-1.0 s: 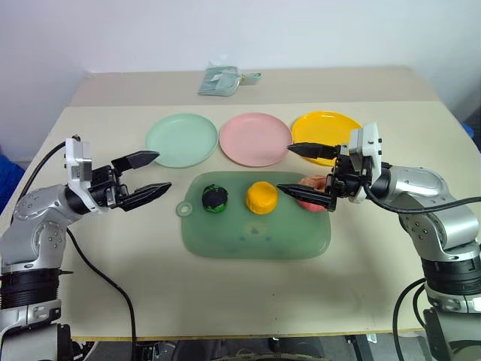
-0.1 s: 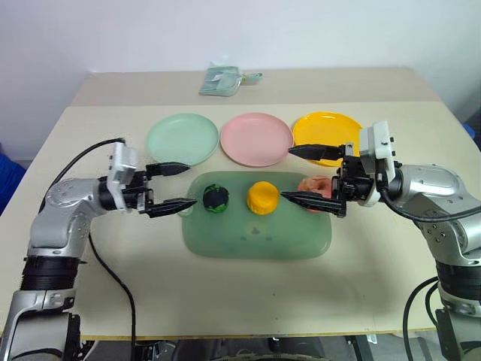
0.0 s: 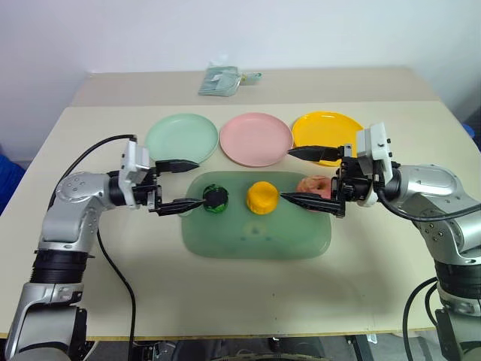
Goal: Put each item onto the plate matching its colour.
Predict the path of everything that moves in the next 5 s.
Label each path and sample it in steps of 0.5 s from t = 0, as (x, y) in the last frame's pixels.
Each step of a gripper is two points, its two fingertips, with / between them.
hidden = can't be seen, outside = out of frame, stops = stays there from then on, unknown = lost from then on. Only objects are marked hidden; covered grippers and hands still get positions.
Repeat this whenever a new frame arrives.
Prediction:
green and black toy vegetable: (215, 199) (215, 199) (215, 198) (213, 192) (179, 125) (174, 135) (170, 134) stops
yellow round toy food: (262, 197) (262, 197) (262, 197) (262, 197) (262, 197) (261, 197) (259, 196) (259, 196) (258, 196) (256, 185) (304, 107)
left gripper: (200, 165)/(207, 200) (214, 170)/(219, 204) (220, 179)/(223, 212) (220, 178)/(223, 200) (182, 112)/(195, 121) (181, 119)/(188, 115) (188, 144)/(194, 166) (194, 162)/(199, 196) (198, 161)/(204, 195) (199, 158)/(207, 192) (201, 131)/(215, 162)
right gripper: (287, 152)/(279, 194) (288, 151)/(278, 193) (289, 152)/(279, 193) (289, 147)/(276, 187) (283, 116)/(260, 147) (274, 121)/(252, 152) (277, 150)/(263, 183) (267, 164)/(256, 197) (260, 174)/(250, 204) (259, 172)/(249, 197) (304, 102)/(289, 113)

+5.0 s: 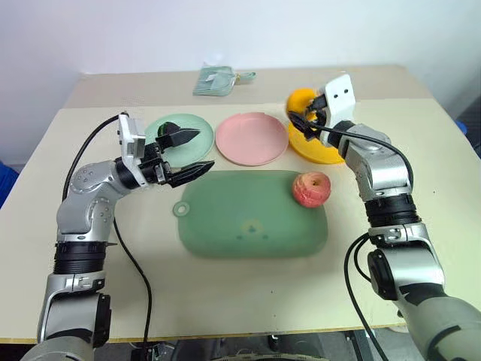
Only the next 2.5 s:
yellow round toy food: (303, 105) (322, 130) stops
pinkish red apple: (310, 190) (310, 190) (310, 190) (309, 190) (293, 178) (255, 149)
left gripper: (201, 131)/(215, 162) (203, 138)/(216, 171) (207, 153)/(215, 186) (212, 161)/(217, 195) (204, 156)/(214, 187) (187, 147)/(209, 170)
right gripper: (303, 101)/(288, 112) (318, 117)/(300, 131) (310, 150)/(296, 180) (306, 167)/(295, 197) (293, 154)/(280, 181) (264, 111)/(243, 134)

